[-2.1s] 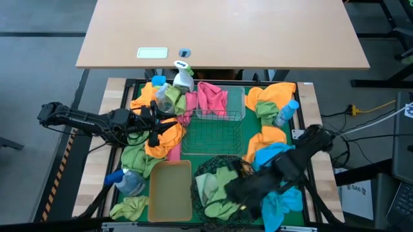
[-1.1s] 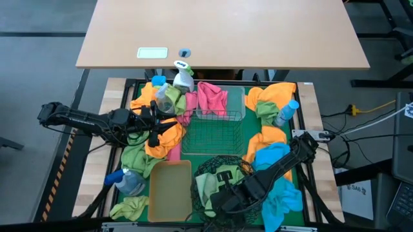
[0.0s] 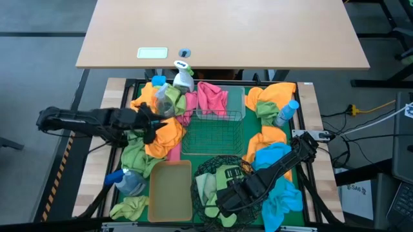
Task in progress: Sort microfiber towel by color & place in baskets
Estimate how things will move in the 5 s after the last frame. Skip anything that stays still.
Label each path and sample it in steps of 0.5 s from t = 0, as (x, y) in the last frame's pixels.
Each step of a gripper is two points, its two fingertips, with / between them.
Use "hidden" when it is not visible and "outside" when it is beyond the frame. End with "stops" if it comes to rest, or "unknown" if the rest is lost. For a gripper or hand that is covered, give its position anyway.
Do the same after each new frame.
orange microfiber towel: (165, 138) (165, 138) (165, 138) (165, 138) (164, 138) (169, 129) (187, 119) (206, 127) (210, 132) stops
robot's left gripper: (165, 119)/(167, 124) (154, 124)/(156, 129) (154, 129)/(156, 134) (156, 131)/(158, 136) (160, 133)/(160, 133) (168, 118)/(168, 118) (179, 100)/(179, 100) (214, 119)/(214, 119) (216, 124)/(216, 126) stops
robot's right gripper: (234, 201)/(232, 191) (234, 201)/(231, 192) (233, 201)/(231, 192) (233, 201)/(231, 192) (235, 200)/(233, 191) (240, 203)/(238, 193) (242, 205)/(240, 195) (248, 212)/(247, 202) (256, 222)/(258, 212) (269, 211)/(274, 204) (273, 202)/(279, 196)

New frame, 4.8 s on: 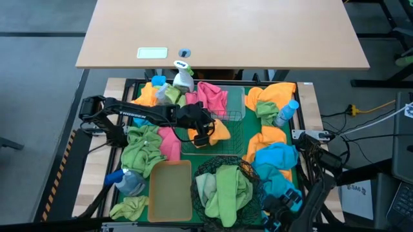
teal microfiber towel: (272, 179) (272, 179) (272, 179) (272, 179) (272, 180) (267, 184) (254, 176) (241, 152) (234, 152) (231, 155) (218, 159)
robot's left gripper: (216, 122)/(216, 128) (216, 122)/(216, 128) (215, 122)/(216, 128) (204, 119)/(204, 125) (208, 124)/(207, 130) (214, 139)/(212, 145) (220, 146)/(217, 153) (228, 144)/(224, 156) (235, 143)/(232, 155) (233, 151)/(233, 151) (220, 154)/(220, 154)
robot's right gripper: (272, 204)/(278, 198) (272, 199)/(277, 193) (275, 196)/(276, 195) (275, 200)/(275, 200) (272, 206)/(272, 206) (265, 193)/(265, 193) (254, 165)/(254, 165) (242, 141)/(242, 141) (227, 143)/(227, 143) (225, 148)/(225, 148) (229, 153)/(231, 144)

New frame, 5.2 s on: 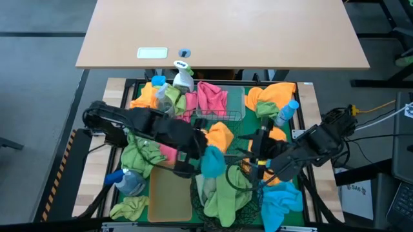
teal microfiber towel: (212, 161) (168, 168) (164, 179) (164, 183) (167, 184) (170, 184) stops
green microfiber towel: (141, 153) (141, 153) (141, 153) (141, 153) (141, 153) (141, 153) (141, 153) (141, 153) (146, 154) (151, 154) (163, 151)
robot's left gripper: (212, 155)/(212, 155) (172, 165)/(172, 165) (168, 175)/(168, 175) (169, 182)/(169, 183) (167, 181)/(166, 190) (160, 165)/(160, 174) (155, 151)/(155, 159) (152, 148)/(151, 155) (149, 151)/(149, 151) (162, 146)/(162, 146) (169, 134)/(169, 134)
robot's right gripper: (237, 148)/(239, 138) (245, 149)/(248, 140) (248, 159)/(250, 151) (249, 164)/(251, 155) stops

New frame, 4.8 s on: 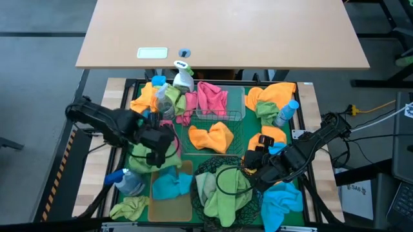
green microfiber towel: (228, 195) (228, 195) (228, 195) (228, 195) (228, 195) (228, 195) (228, 195) (228, 195) (228, 195) (238, 197) (236, 197)
green microfiber towel: (154, 155) (174, 145) (189, 144) (213, 180) (215, 187) (218, 188) (218, 188) (218, 188) (220, 188) (232, 188) (226, 188)
robot's left gripper: (168, 139)/(168, 139) (171, 122)/(171, 122) (195, 134)/(195, 134) (218, 170)/(218, 170) (229, 188)/(229, 188) (226, 184)/(225, 185) (223, 187)/(221, 193) (222, 181)/(220, 187) (205, 177)/(202, 183) (191, 156)/(189, 163) (182, 146)/(180, 153)
robot's right gripper: (248, 164)/(250, 156) (248, 164)/(250, 156) (249, 165)/(251, 157) (260, 175)/(261, 166) (271, 196)/(271, 187) (265, 207)/(266, 198) (264, 204)/(265, 195) (263, 192)/(264, 184) (263, 184)/(264, 176) (266, 195)/(267, 187) (261, 195)/(261, 187)

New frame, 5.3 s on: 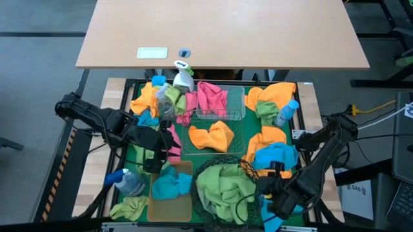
bright blue microfiber towel: (279, 203) (279, 203) (279, 204) (278, 204) (274, 194) (269, 181) (261, 168) (240, 159) (226, 158) (224, 153) (218, 153)
robot's left gripper: (180, 149)/(179, 155) (176, 149)/(175, 156) (178, 150)/(176, 156) (178, 150)/(176, 156) (178, 150)/(176, 156) (183, 150)/(181, 157) (193, 143)/(191, 151) (210, 137)/(209, 147) (222, 138)/(221, 151) (226, 137)/(225, 149) (224, 144)/(224, 145)
robot's right gripper: (263, 190)/(264, 182) (272, 201)/(273, 193) (270, 198)/(271, 191) (269, 196)/(269, 193) (273, 198)/(273, 197) (278, 182)/(278, 182) (270, 156)/(270, 156) (246, 148)/(246, 148) (227, 142)/(227, 141) (213, 142)/(213, 142) (214, 145)/(214, 141)

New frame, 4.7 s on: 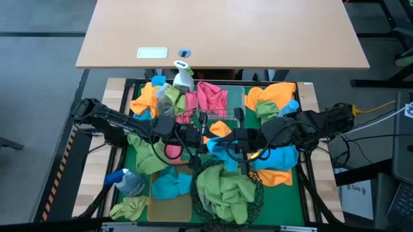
bright blue microfiber towel: (223, 151) (214, 154) (180, 170) (165, 184) (171, 196) (172, 199) stops
robot's left gripper: (226, 141)/(225, 145) (214, 147)/(214, 148) (178, 164)/(178, 164) (170, 180)/(170, 180) (175, 208)/(175, 208) (177, 207)/(177, 208) (173, 183)/(173, 183) (170, 178)/(169, 183) (160, 190)/(159, 196) (167, 184)/(167, 191) (174, 181)/(174, 187)
robot's right gripper: (213, 143)/(213, 143) (221, 145)/(220, 135) (243, 139)/(243, 128) (243, 141)/(244, 130) (243, 141)/(244, 130) (243, 141)/(244, 130) (245, 147)/(244, 136) (245, 148)/(244, 137) (250, 149)/(250, 139) (254, 158)/(253, 147) (255, 167)/(253, 156)

